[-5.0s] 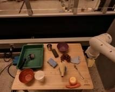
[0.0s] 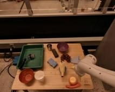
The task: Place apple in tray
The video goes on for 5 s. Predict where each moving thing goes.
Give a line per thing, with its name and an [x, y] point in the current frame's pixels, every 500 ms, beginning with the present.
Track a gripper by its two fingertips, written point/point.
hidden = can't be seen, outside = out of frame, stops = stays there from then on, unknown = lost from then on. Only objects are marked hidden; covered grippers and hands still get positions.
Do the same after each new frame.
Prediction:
red-yellow apple: [73, 81] [73, 81] [73, 81] [73, 81] [73, 81] [73, 81] [73, 81] [73, 81] [73, 80] [73, 79] [73, 76]
robot's right gripper: [80, 80]/[70, 68] [80, 81]/[70, 70] [79, 82]/[69, 71] [80, 83]/[70, 72] [80, 83]/[70, 72] [79, 82]/[68, 74] [78, 82]/[66, 76] [78, 82]/[65, 78] [77, 82]/[68, 79] [74, 80]/[72, 79] [73, 77]/[71, 76]

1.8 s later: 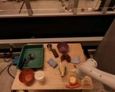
red-yellow apple: [73, 81] [73, 81] [73, 81] [73, 81] [73, 81] [73, 80] [73, 78] [71, 74] [69, 71] [66, 68] [62, 65]
robot's right gripper: [80, 83]/[70, 72] [79, 83]/[69, 73] [78, 82]/[66, 75] [78, 82]/[65, 77] [77, 82]/[65, 79] [75, 81]/[71, 80] [74, 78]/[72, 77] [72, 74]/[70, 73] [71, 71]/[66, 70] [66, 67]/[65, 67] [62, 65]/[61, 65]

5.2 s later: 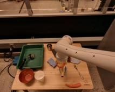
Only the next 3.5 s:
red-yellow apple: [61, 64] [56, 61] [53, 58] [50, 55] [46, 53] [44, 52] [40, 53] [40, 56]
robot's right gripper: [61, 64]/[59, 63] [55, 61]/[54, 61] [52, 58]/[51, 58] [49, 56]/[48, 56] [46, 53]/[45, 53] [45, 53]/[40, 53] [46, 51]/[33, 53] [44, 51]/[31, 53]

